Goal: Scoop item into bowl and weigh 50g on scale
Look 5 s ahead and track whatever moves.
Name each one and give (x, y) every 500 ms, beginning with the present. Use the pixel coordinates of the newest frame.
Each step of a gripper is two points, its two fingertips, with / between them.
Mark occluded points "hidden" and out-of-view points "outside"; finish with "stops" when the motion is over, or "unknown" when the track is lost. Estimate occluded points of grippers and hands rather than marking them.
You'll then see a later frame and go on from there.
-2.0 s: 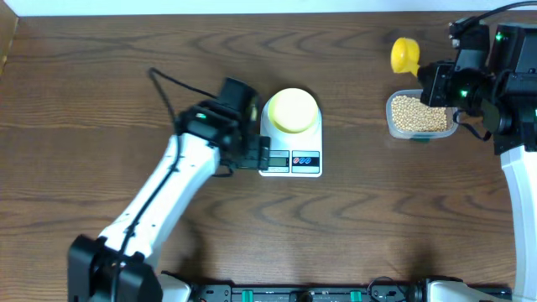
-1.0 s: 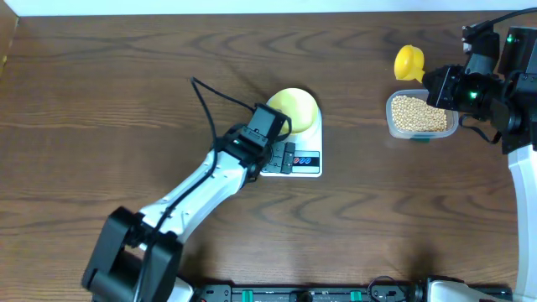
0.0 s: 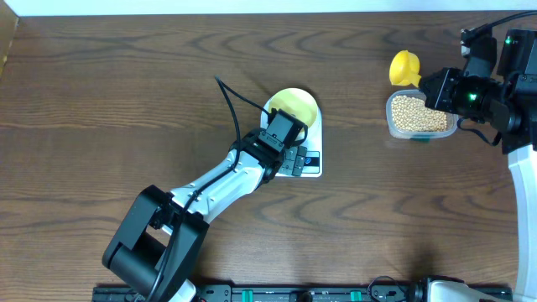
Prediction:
yellow plastic scoop: (407, 71) (407, 71) (408, 71) (408, 71) (409, 72) (416, 73) (433, 75) (439, 76) (442, 76) (446, 76) (445, 79)
robot's left gripper: (261, 148)/(297, 157) (261, 148)/(297, 157) (260, 150)/(296, 159) (260, 151)/(295, 160) (263, 152)/(299, 162) (236, 140)/(276, 146) (201, 150)/(241, 148) stops
robot's right gripper: (422, 82)/(422, 82) (422, 82)/(422, 82) (422, 82)/(422, 82) (423, 82)/(423, 82) (424, 83)/(424, 83) (424, 88)/(424, 88) (444, 87)/(444, 87) (455, 81)/(455, 81) (461, 82)/(461, 82) (455, 87)/(455, 87) (452, 88)/(452, 88)

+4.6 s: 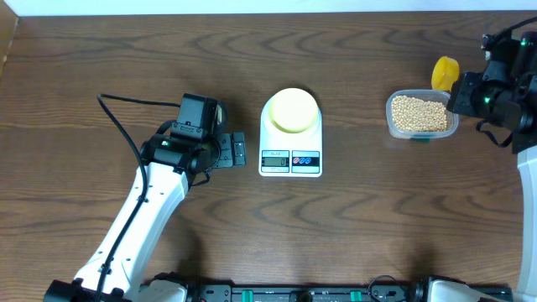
yellow plastic scoop: (446, 76) (445, 80) (452, 84) (459, 83) (460, 80) (461, 77) (459, 74) (458, 73) (453, 84) (443, 105) (433, 112)
robot's left gripper: (201, 150)/(241, 148) (201, 150)/(241, 148) (201, 150)/(241, 148) (201, 150)/(241, 148) (201, 150)/(241, 148) (215, 147)/(254, 147) (243, 147)/(276, 168) stops
robot's right gripper: (456, 87)/(456, 87) (452, 89)/(452, 89) (462, 93)/(462, 93) (466, 89)/(466, 89) (466, 88)/(466, 88) (467, 86)/(467, 86) (465, 81)/(465, 81) (464, 83)/(464, 83) (463, 85)/(463, 85) (452, 109)/(452, 109) (434, 115)/(434, 115)

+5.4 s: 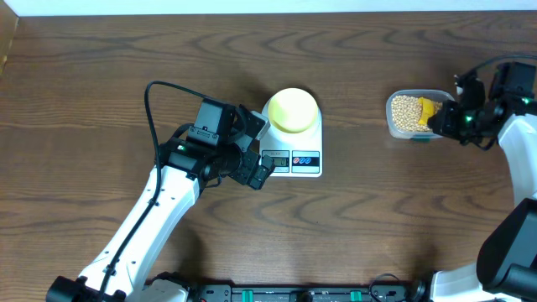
yellow plastic scoop: (427, 113) (422, 115) (418, 115) (420, 113) (429, 112) (439, 110) (431, 101) (394, 97) (348, 94) (315, 94) (302, 93)
robot's right gripper: (431, 121)/(431, 121) (429, 124)/(429, 124) (428, 126)/(428, 126) (436, 125)/(436, 125) (448, 126)/(448, 126) (462, 127)/(462, 127) (462, 121)/(462, 121) (417, 115)/(417, 115) (375, 107)/(375, 107) (335, 101)/(335, 101) (320, 104)/(320, 104)

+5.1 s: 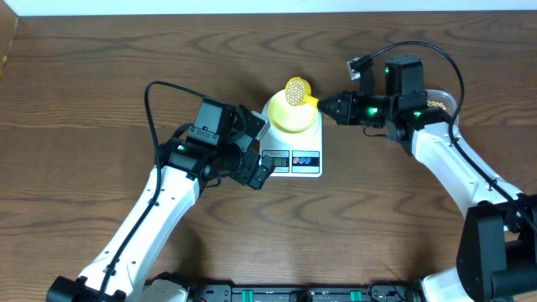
yellow plastic scoop: (300, 93) (301, 92) (304, 91) (306, 89) (301, 91) (299, 90) (321, 86) (381, 84) (441, 82) (477, 81) (478, 81)
robot's right gripper: (320, 104)/(320, 104) (318, 105)/(318, 105) (322, 105)/(322, 105) (323, 104)/(323, 104) (315, 108)/(315, 108) (312, 109)/(312, 109) (318, 104)/(318, 104) (404, 89)/(404, 89) (461, 101)/(461, 101) (478, 99)/(478, 99) (479, 95)/(479, 95)

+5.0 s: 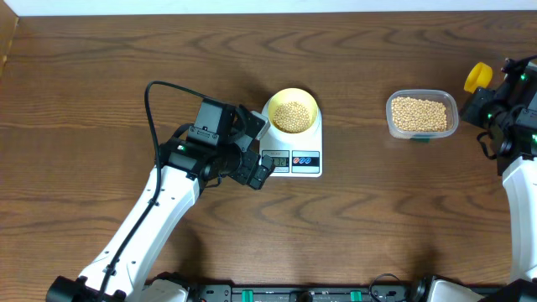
yellow plastic scoop: (478, 81) (461, 76) (436, 91) (433, 107) (422, 113) (412, 115) (413, 117) (421, 117) (432, 115) (430, 109) (420, 102)
robot's right gripper: (479, 95)/(479, 95) (463, 91)/(463, 91) (431, 108)/(431, 108) (438, 120)/(438, 120) (417, 125)/(417, 125) (418, 123)/(418, 123) (424, 128)/(424, 128) (434, 130)/(434, 130) (453, 130)/(453, 130) (454, 126)/(454, 126) (442, 121)/(442, 121)

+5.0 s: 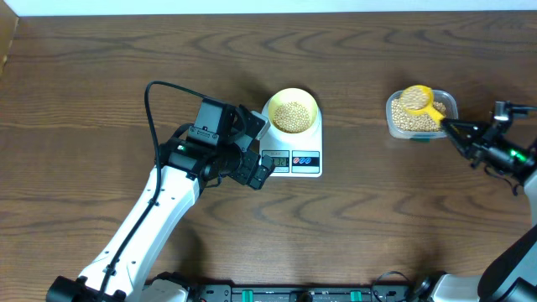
yellow plastic scoop: (420, 102) (363, 98) (326, 93) (305, 92) (296, 96) (300, 93) (300, 97) stops
robot's right gripper: (442, 121)/(442, 121) (390, 111)/(390, 111) (345, 105)/(345, 105) (326, 105)/(326, 105) (316, 110)/(316, 110) (319, 108)/(319, 108) (319, 111)/(319, 111) stops

